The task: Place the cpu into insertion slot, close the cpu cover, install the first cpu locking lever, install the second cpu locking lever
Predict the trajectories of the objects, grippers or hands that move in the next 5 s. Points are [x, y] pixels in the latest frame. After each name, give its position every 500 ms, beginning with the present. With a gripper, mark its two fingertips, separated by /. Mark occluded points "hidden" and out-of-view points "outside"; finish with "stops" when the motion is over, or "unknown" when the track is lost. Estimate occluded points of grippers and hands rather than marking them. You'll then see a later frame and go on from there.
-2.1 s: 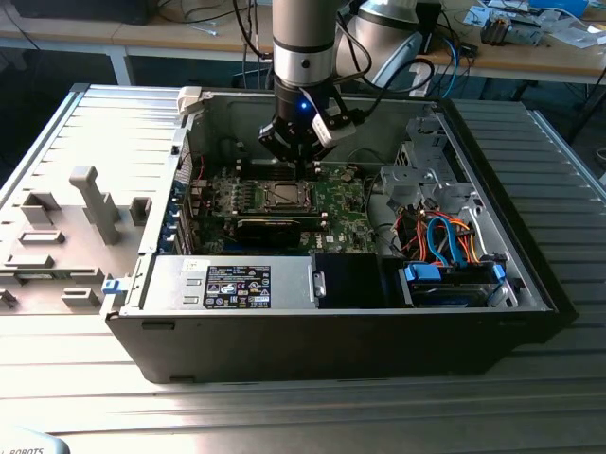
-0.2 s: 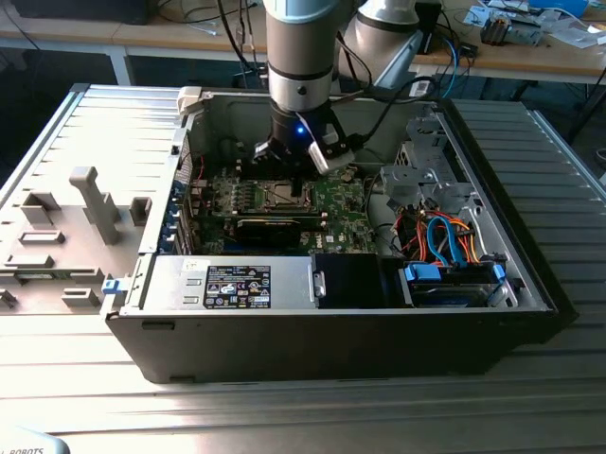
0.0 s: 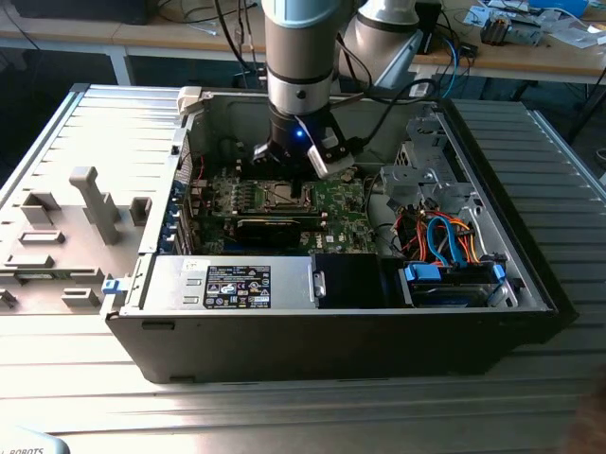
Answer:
gripper: [297, 194]/[296, 194] [296, 196]/[296, 196] [296, 197]/[296, 197] [296, 199]/[296, 199] [296, 201]/[296, 201] [296, 202]/[296, 202] [296, 203]/[296, 203] [296, 206]/[295, 206] [294, 206]/[294, 206] [286, 202]/[286, 202] [281, 203]/[280, 203]

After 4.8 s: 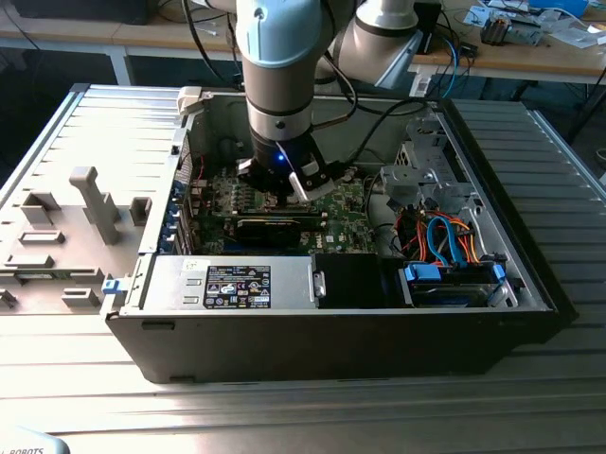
gripper: [283, 202]/[283, 202] [276, 204]/[275, 204] [272, 207]/[271, 207] [268, 207]/[268, 207] [264, 208]/[264, 208] [263, 208]/[263, 208] [262, 207]/[262, 207] [262, 206]/[262, 206] [262, 208]/[262, 208] [262, 205]/[262, 205] [274, 202]/[274, 202]

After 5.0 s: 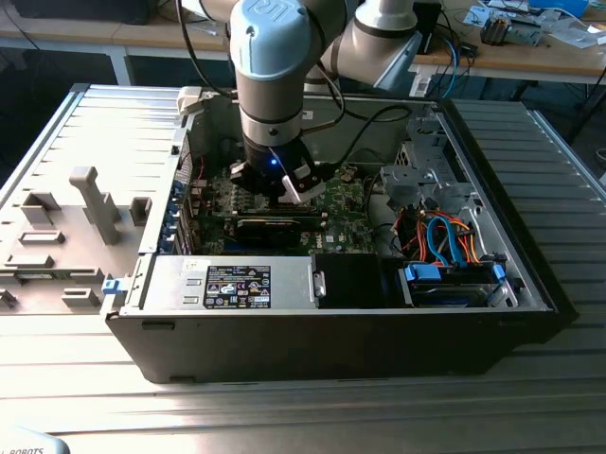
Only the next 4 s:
gripper: [274, 202]/[274, 202] [279, 202]/[279, 202] [279, 205]/[279, 205] [279, 205]/[278, 205] [279, 205]/[278, 205] [282, 206]/[282, 206] [284, 205]/[284, 205] [285, 196]/[285, 196] [286, 193]/[286, 193]

